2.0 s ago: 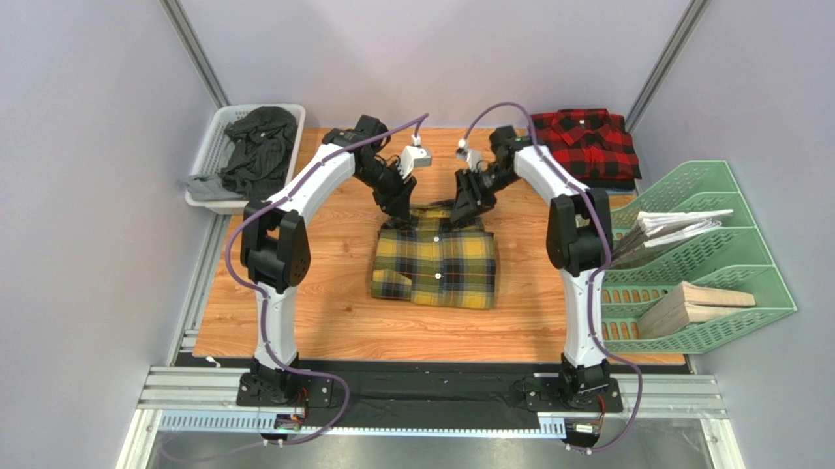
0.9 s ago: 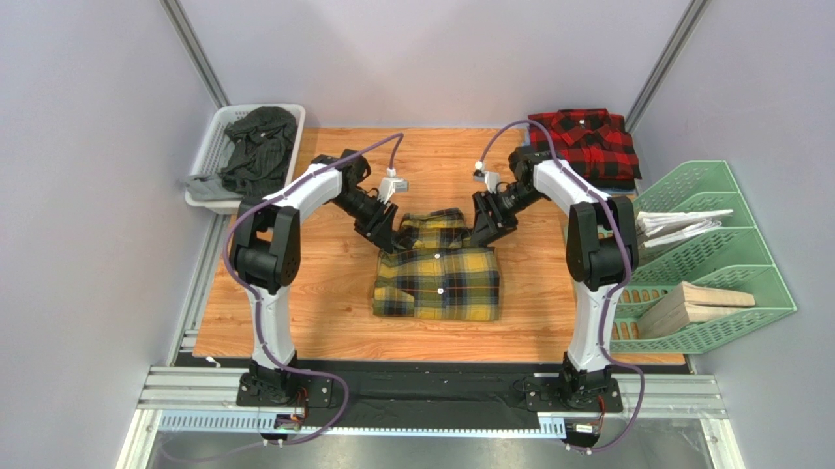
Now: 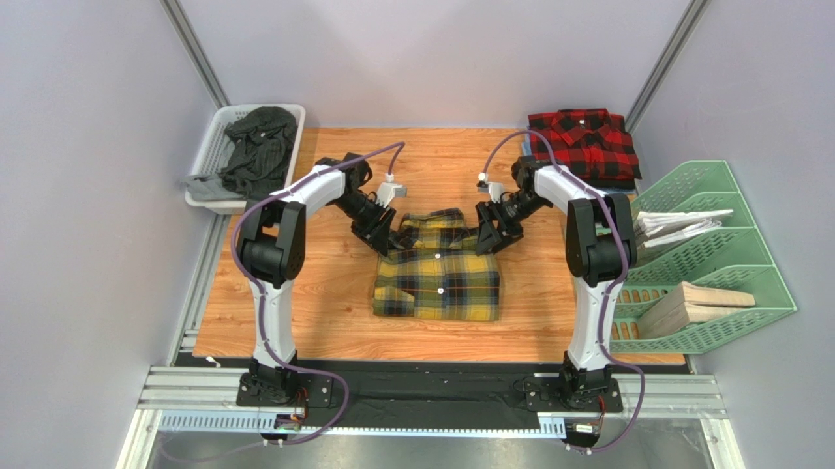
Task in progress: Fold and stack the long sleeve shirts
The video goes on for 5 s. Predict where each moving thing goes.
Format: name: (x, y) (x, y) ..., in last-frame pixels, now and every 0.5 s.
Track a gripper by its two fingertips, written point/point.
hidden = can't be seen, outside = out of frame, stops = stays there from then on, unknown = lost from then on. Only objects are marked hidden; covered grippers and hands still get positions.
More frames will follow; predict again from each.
yellow plaid shirt: (437, 270) (437, 270) (437, 270) (437, 270) (436, 273) (436, 262) (429, 257) (421, 285) stops
robot's left gripper: (382, 251)/(388, 255) (387, 250)/(387, 250) (380, 245)/(386, 247) (379, 257)/(388, 257) (385, 256)/(385, 256) (387, 235)/(387, 235) (382, 233)/(382, 233) (372, 257)/(379, 260) (415, 232)/(415, 247) (420, 248)/(418, 262) (421, 263)/(420, 267)
robot's right gripper: (477, 254)/(491, 252) (479, 252)/(479, 252) (476, 250)/(485, 250) (475, 252)/(482, 254) (478, 256)/(479, 256) (480, 236)/(481, 236) (472, 234)/(476, 235) (467, 268)/(480, 269) (446, 219)/(450, 220) (432, 226)/(436, 227) (429, 239)/(432, 239)

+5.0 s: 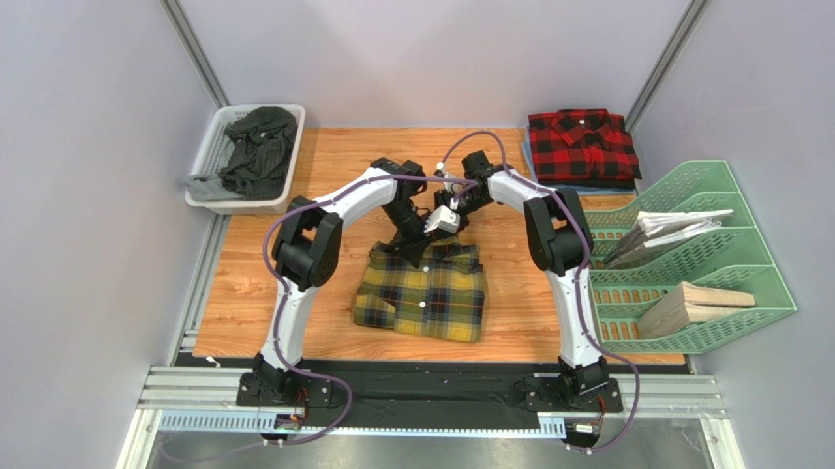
yellow plaid shirt: (421, 285) (423, 281) (420, 272) (417, 271) (417, 271) (416, 267) (419, 250) stops
robot's left gripper: (421, 263)/(420, 268) (425, 247)/(425, 247) (422, 231)/(422, 231) (412, 212)/(412, 223) (387, 215)/(390, 227) (383, 224)/(383, 224) (381, 218)/(381, 218) (366, 203)/(381, 216) (400, 197)/(411, 193) (396, 226)/(409, 212) (402, 243)/(410, 236)
robot's right gripper: (428, 238)/(432, 239) (430, 240)/(433, 241) (431, 241)/(434, 241) (443, 218)/(454, 216) (466, 240)/(478, 236) (473, 234)/(473, 234) (468, 218)/(468, 218) (465, 196)/(489, 192) (422, 200)/(438, 207) (429, 209)/(442, 228) (418, 229)/(432, 242)

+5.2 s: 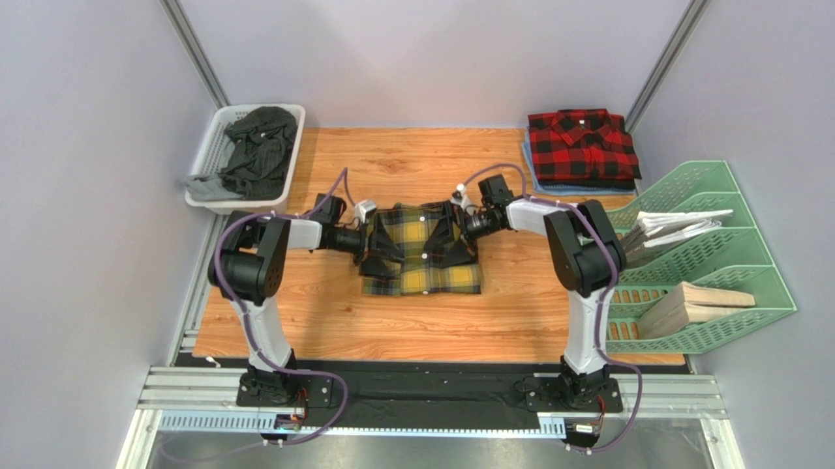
yellow plaid shirt: (421, 250) (421, 250) (423, 253) (423, 254) (428, 288) (441, 309) (441, 309) (441, 308) (423, 268) (384, 176) (396, 228)
robot's left gripper: (393, 272)/(404, 257) (393, 266)/(401, 264) (386, 289)/(401, 282) (362, 211)/(382, 216) (323, 212)/(346, 210) (381, 251)/(396, 252) (400, 275)/(412, 271) (409, 278)/(419, 273) (417, 275)/(417, 275) (381, 155)/(381, 155) (400, 266)/(401, 268)
robot's right gripper: (425, 247)/(440, 264) (425, 264)/(440, 274) (445, 271)/(462, 283) (427, 230)/(443, 224) (423, 279)/(426, 259) (454, 287)/(457, 264) (465, 310)/(473, 292) (463, 309)/(472, 291) (458, 303)/(470, 286) (487, 252)/(508, 247) (487, 259)/(508, 255)

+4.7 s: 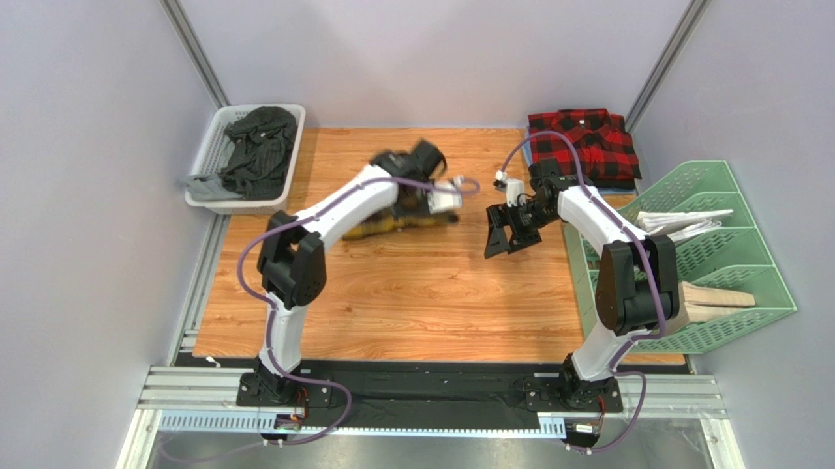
yellow plaid shirt: (397, 214) (395, 239) (394, 246) (402, 252) (406, 257) (411, 273) (420, 282) (423, 275) (418, 270) stops
robot's left gripper: (398, 212)/(398, 212) (411, 253)/(420, 283) (380, 214)/(389, 232) (390, 287)/(392, 289) (386, 202)/(398, 214) (382, 246)/(382, 246) (394, 261)/(399, 262) (369, 254)/(373, 253) (359, 247)/(363, 246) (366, 232)/(370, 231) (369, 233)/(376, 232)
robot's right gripper: (486, 256)/(506, 252) (488, 264)/(508, 261) (481, 270)/(497, 272) (480, 267)/(493, 271) (470, 265)/(485, 268) (451, 275)/(466, 281) (477, 284)/(484, 286) (464, 252)/(464, 251) (475, 217)/(484, 214) (472, 266)/(478, 268) (465, 262)/(474, 265)

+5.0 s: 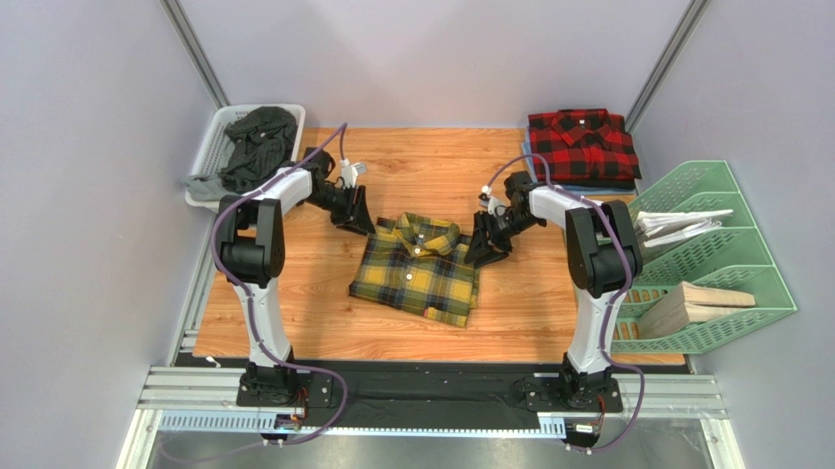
yellow plaid shirt: (417, 270) (417, 270) (417, 269) (424, 259) stops
robot's left gripper: (369, 234)/(376, 232) (372, 238)/(373, 237) (376, 229)/(376, 229) (376, 235)/(376, 235) (357, 209)/(378, 213) (397, 257)/(409, 258) (390, 287)/(404, 271) (410, 221)/(421, 217) (385, 241)/(395, 235) (403, 212)/(416, 204) (407, 237)/(422, 225)
robot's right gripper: (465, 262)/(474, 266) (469, 266)/(469, 266) (473, 264)/(473, 264) (478, 251)/(478, 251) (472, 230)/(493, 232) (435, 269)/(452, 275) (445, 272)/(459, 289) (444, 221)/(456, 233) (447, 236)/(458, 248) (451, 217)/(461, 225) (447, 225)/(459, 230)

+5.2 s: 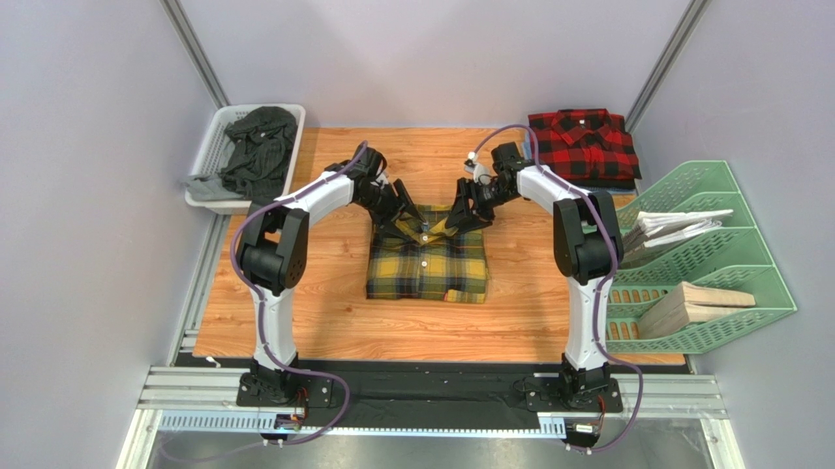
robot's left gripper: (409, 237)/(425, 221) (408, 234)/(421, 220) (416, 225)/(417, 224) (416, 237)/(416, 237) (404, 221)/(409, 217) (457, 263)/(458, 274) (472, 301)/(470, 312) (477, 290)/(475, 302) (479, 292)/(477, 299) (475, 282)/(475, 282) (477, 272)/(477, 272)
robot's right gripper: (447, 227)/(458, 231) (447, 226)/(459, 230) (444, 221)/(456, 225) (442, 229)/(453, 232) (445, 228)/(458, 233) (486, 252)/(502, 268) (492, 255)/(508, 275) (491, 256)/(507, 275) (490, 258)/(507, 279) (485, 257)/(502, 278) (469, 247)/(483, 271)

